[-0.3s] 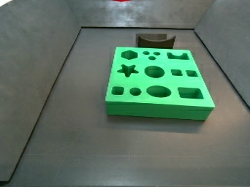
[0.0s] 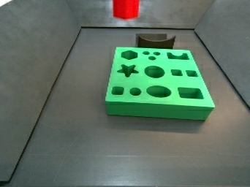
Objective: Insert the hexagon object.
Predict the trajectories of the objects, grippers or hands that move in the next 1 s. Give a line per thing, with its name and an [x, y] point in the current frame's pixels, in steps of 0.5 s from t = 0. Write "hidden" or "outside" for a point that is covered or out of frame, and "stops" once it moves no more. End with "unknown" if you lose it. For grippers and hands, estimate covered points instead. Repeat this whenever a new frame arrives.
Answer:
red hexagonal peg: [126, 5] [132, 14] [134, 30]

